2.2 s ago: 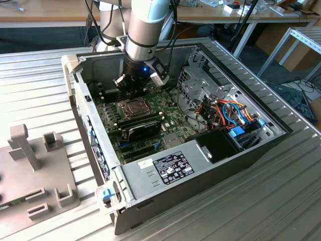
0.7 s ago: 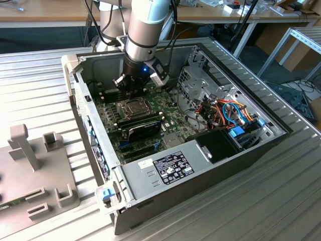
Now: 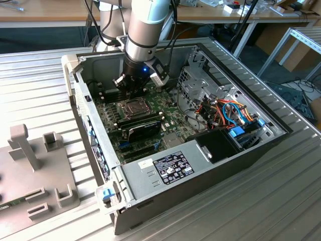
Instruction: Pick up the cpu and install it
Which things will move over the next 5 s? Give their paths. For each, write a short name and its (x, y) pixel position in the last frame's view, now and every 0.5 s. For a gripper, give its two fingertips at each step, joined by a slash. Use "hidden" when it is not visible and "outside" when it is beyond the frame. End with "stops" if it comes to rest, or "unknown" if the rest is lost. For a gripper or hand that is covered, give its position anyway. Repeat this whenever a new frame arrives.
gripper: (131, 96)/(130, 96) (131, 96)/(130, 96) (131, 95)/(130, 95) (131, 94)/(131, 95) (131, 94)/(131, 94) (131, 93)/(131, 93) (129, 94)/(129, 94) (126, 94)/(126, 94) (125, 94)/(125, 94) stops

